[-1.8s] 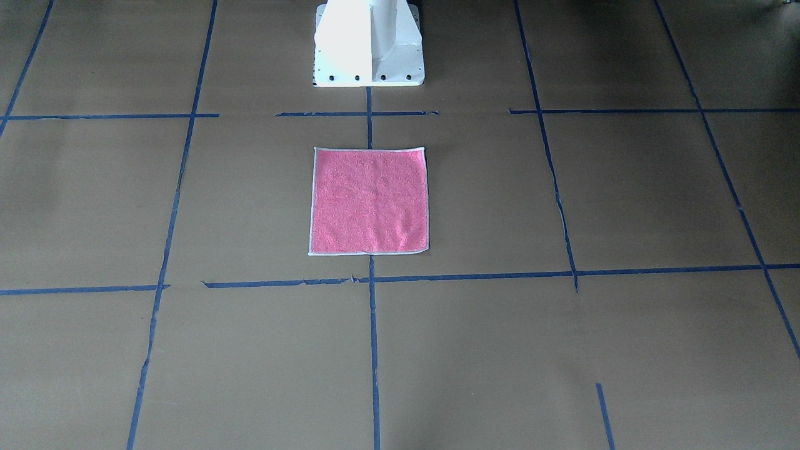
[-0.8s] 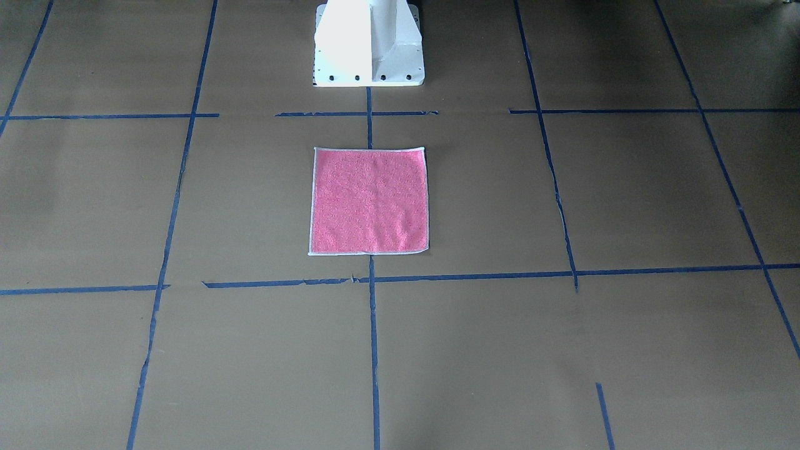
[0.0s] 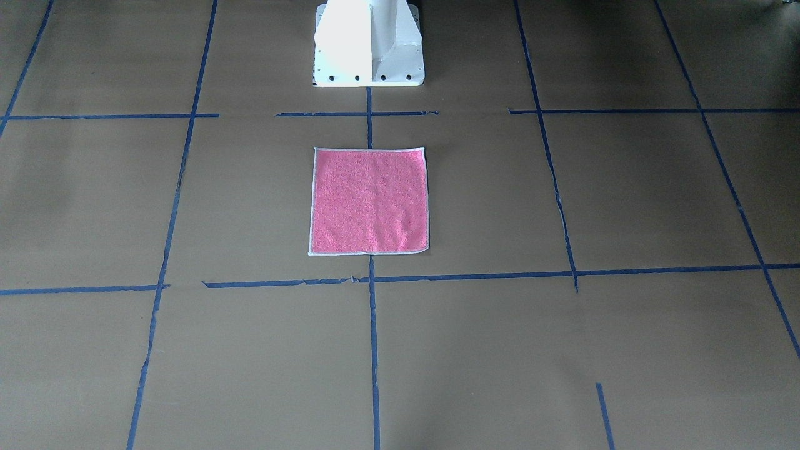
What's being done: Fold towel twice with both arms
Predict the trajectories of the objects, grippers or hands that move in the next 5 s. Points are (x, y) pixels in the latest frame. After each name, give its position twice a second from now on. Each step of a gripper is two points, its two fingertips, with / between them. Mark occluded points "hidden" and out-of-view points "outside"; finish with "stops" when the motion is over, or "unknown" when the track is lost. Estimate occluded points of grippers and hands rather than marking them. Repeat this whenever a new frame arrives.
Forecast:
robot's left gripper: outside outside/(792, 114) (783, 148)/(738, 137) (701, 163)/(660, 157) (595, 168)/(556, 170) (507, 161)/(469, 166) (477, 154)/(440, 161) (470, 151)/(434, 158) stops
robot's right gripper: outside outside (36, 141)/outside (145, 152)/(103, 152) (235, 151)/(197, 146) (304, 137)/(271, 130) (331, 144)/(299, 133) (330, 152)/(303, 140) (329, 155)/(307, 144) (327, 155)/(310, 146) (321, 153)/(321, 153)

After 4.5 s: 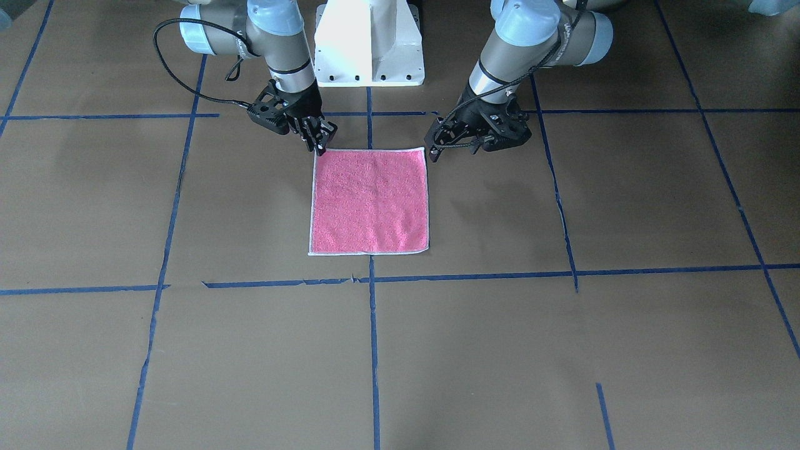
robot's left gripper: (469, 152)/(433, 159) (467, 151)/(432, 158) (452, 135)/(420, 146) (439, 127)/(409, 138) (435, 137)/(408, 147) (433, 143)/(412, 150) (432, 144)/(413, 151) (428, 146)/(416, 151) (421, 149)/(421, 149) (416, 146)/(415, 146) (412, 135)/(412, 135)
robot's right gripper: (326, 155)/(311, 147) (321, 153)/(321, 153) (321, 153)/(321, 153) (319, 153)/(319, 153) (319, 153)/(318, 153) (318, 153)/(318, 153) (317, 154)/(317, 154) (317, 154)/(317, 154) (317, 154)/(316, 154) (317, 151)/(316, 151) (316, 132)/(316, 132)

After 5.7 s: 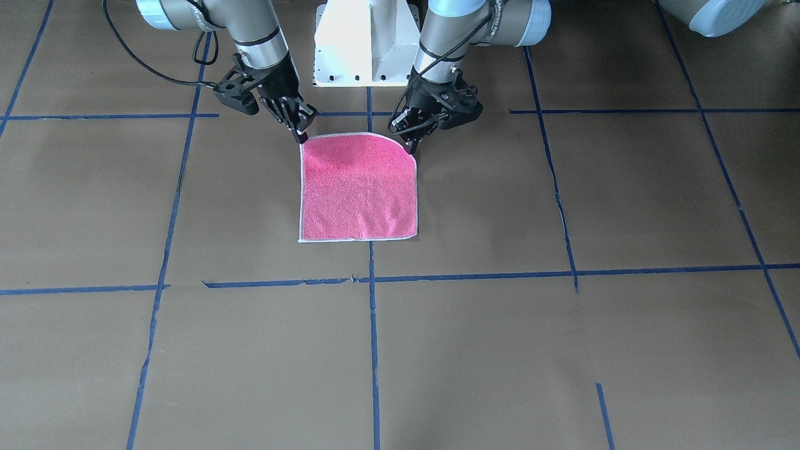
pink and grey towel: (359, 188) (358, 199) (358, 210) (358, 216) stops
robot's left gripper: (410, 150)/(409, 150) (409, 184)/(409, 185) (413, 203)/(413, 203) (416, 210)/(416, 210) (416, 215)/(414, 215) (423, 212)/(400, 221) (419, 186)/(394, 200) (418, 178)/(397, 195) (421, 182)/(401, 200) (412, 187)/(402, 196) (407, 192)/(407, 192)
robot's right gripper: (305, 140)/(305, 140) (293, 164)/(292, 164) (295, 200)/(295, 200) (300, 227)/(300, 227) (302, 240)/(300, 239) (314, 234)/(293, 219) (291, 208)/(259, 187) (265, 199)/(235, 179) stops

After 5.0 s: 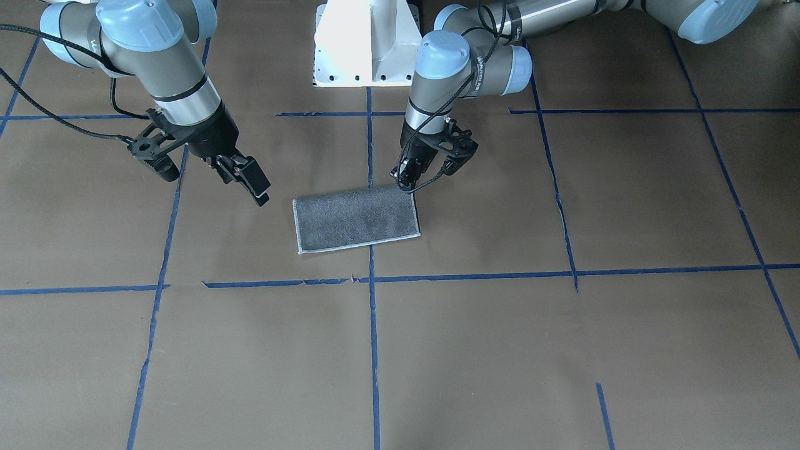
robot's left gripper: (408, 192)/(407, 192) (420, 203)/(420, 203) (431, 213)/(431, 213) (388, 191)/(387, 191) (355, 182)/(355, 182) (320, 202)/(319, 203) (332, 193)/(297, 192) (362, 162)/(321, 156) (423, 173)/(383, 165) (543, 195)/(502, 186) (692, 202)/(646, 188)
robot's right gripper: (263, 202)/(232, 181) (263, 201)/(232, 181) (264, 201)/(233, 181) (263, 201)/(232, 181) (262, 201)/(231, 180) (261, 201)/(230, 180) (255, 195)/(224, 175) (224, 198)/(195, 176) (166, 199)/(130, 181) (102, 188)/(57, 179) (12, 178)/outside

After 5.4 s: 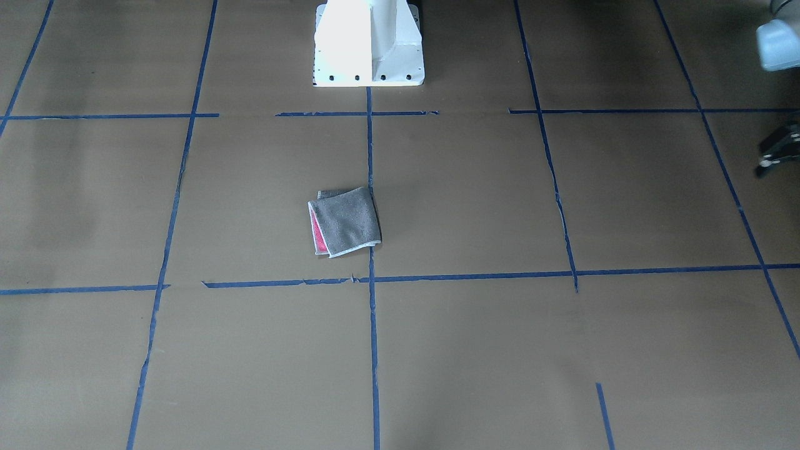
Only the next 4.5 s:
robot's left gripper: outside/(755, 176) outside outside outside outside outside outside outside outside outside

